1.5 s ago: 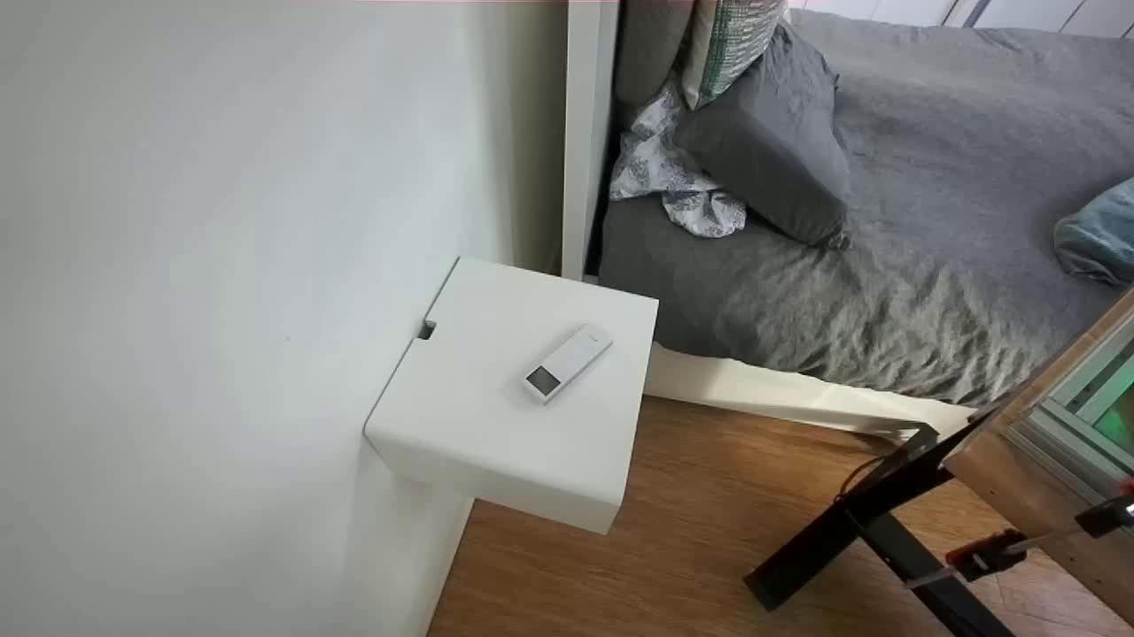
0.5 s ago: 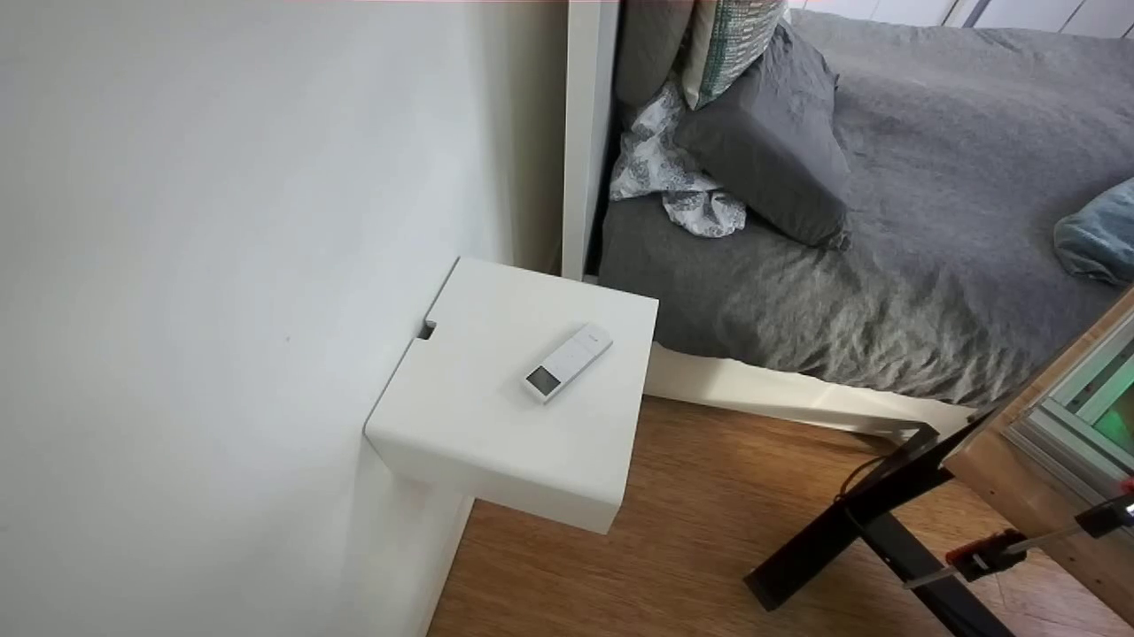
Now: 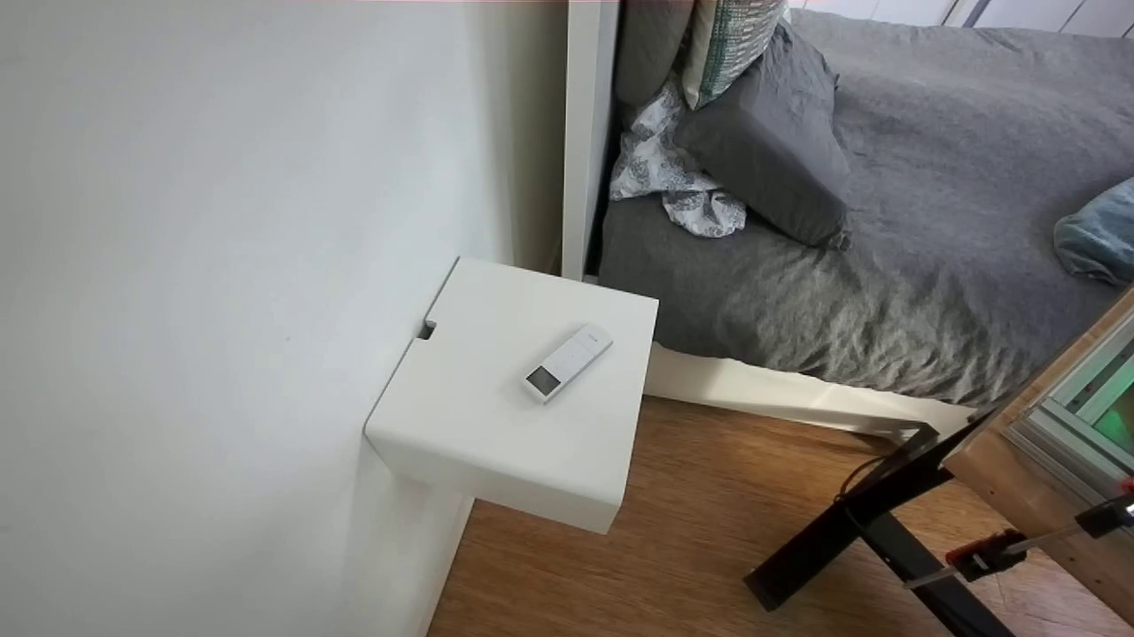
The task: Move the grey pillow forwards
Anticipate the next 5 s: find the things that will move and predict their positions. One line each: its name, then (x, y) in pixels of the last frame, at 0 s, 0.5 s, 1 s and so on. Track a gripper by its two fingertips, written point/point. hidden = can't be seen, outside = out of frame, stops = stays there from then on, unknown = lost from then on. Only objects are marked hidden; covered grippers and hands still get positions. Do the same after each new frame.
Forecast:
gripper: outside outside (927, 41)/(889, 23) (913, 61)/(875, 44) (912, 91)/(875, 71) (893, 115)/(862, 93) (872, 141)/(843, 120) (866, 147)/(838, 126) (864, 159)/(838, 136) (854, 167)/(832, 142) (832, 164)/(819, 147)

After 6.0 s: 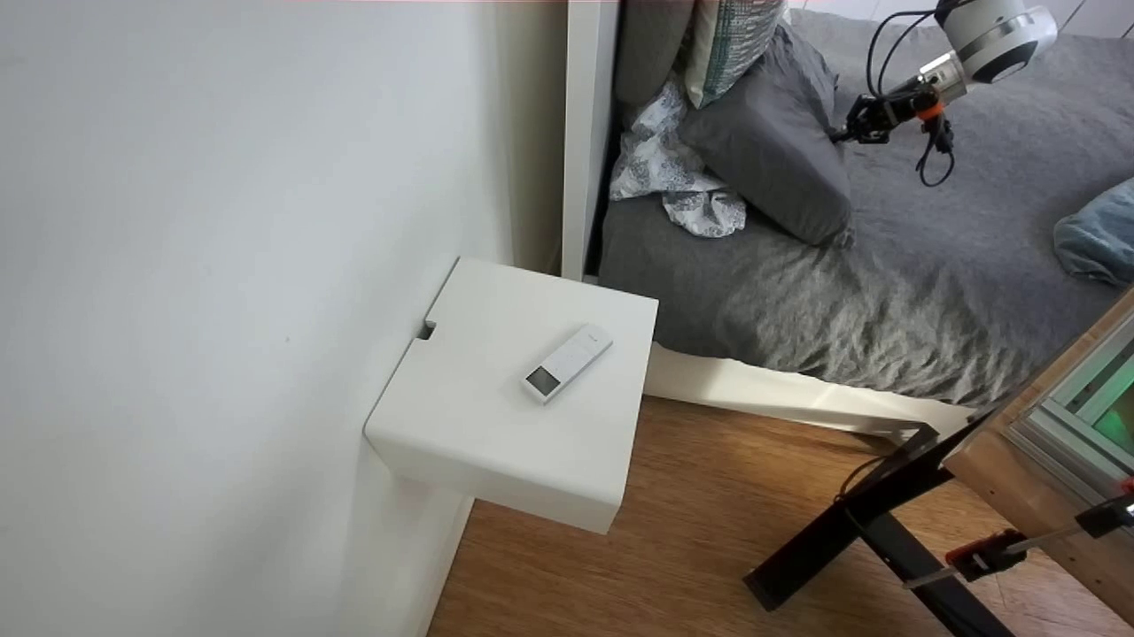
grey pillow: (771, 136) (785, 136) (812, 139) (847, 149) (888, 165) (929, 181) (944, 190) (947, 197) stops
white and green patterned cushion: (734, 21) (740, 22) (748, 30) (768, 43) (807, 57) (846, 70) (861, 89) (863, 112) (865, 134) stops
gripper: (833, 147)/(833, 146) (855, 139)/(854, 138) (893, 118)/(892, 117) (921, 116)/(920, 115) (948, 105)/(948, 104) (1009, 107)/(1008, 107) (1005, 104)/(994, 93) (964, 104)/(940, 80) (951, 92)/(919, 74) (943, 69)/(899, 64) (1011, 40)/(959, 43)

